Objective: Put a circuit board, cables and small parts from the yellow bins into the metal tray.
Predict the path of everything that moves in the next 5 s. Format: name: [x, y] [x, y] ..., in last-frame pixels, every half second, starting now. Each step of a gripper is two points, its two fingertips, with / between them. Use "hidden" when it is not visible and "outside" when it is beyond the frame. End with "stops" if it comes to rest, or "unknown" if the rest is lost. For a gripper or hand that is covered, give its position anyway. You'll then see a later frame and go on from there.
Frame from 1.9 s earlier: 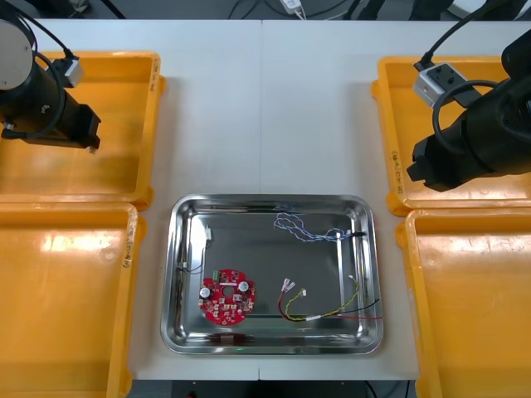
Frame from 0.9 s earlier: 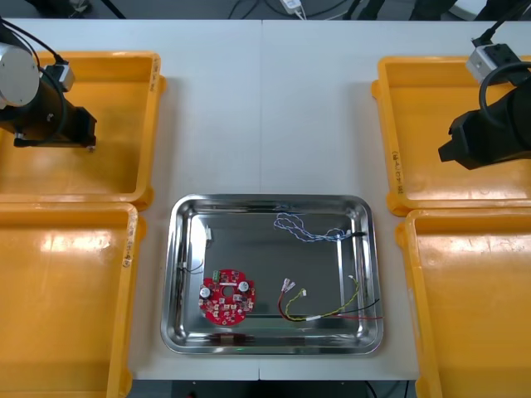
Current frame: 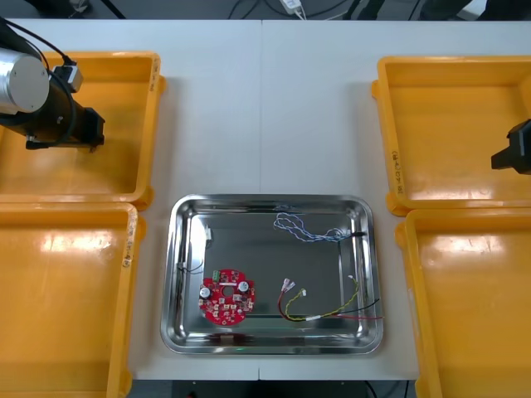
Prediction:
left gripper: [103, 123]/[102, 143] [105, 124]/[105, 143] [105, 127]/[104, 145] [106, 130]/[104, 146] [107, 133]/[104, 147] [117, 124]/[114, 139] [134, 125]/[131, 140] [180, 161]/[177, 175] [225, 197]/[222, 209] [235, 213]/[232, 225] [233, 219]/[230, 231]
right gripper: [491, 158]/[492, 167] [519, 165]/[520, 175] [520, 168]/[522, 179] [522, 172]/[523, 182] stops

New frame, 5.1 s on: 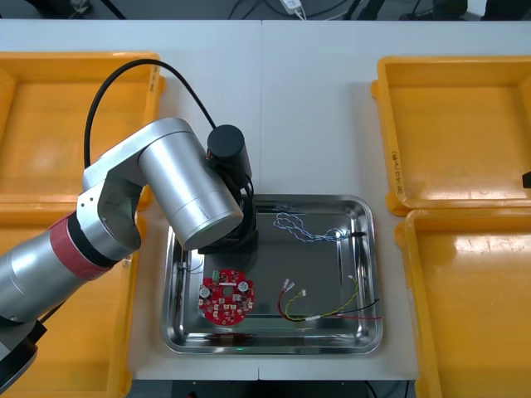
left gripper: [232, 220]/[229, 232] [232, 221]/[229, 233] [237, 216]/[232, 237] [252, 216]/[247, 239] [227, 178]/[225, 204] [168, 156]/[164, 184] [111, 158]/[111, 186] [54, 159]/[57, 188] [10, 161]/[16, 190] [18, 164]/[24, 193] [18, 165]/[26, 193]

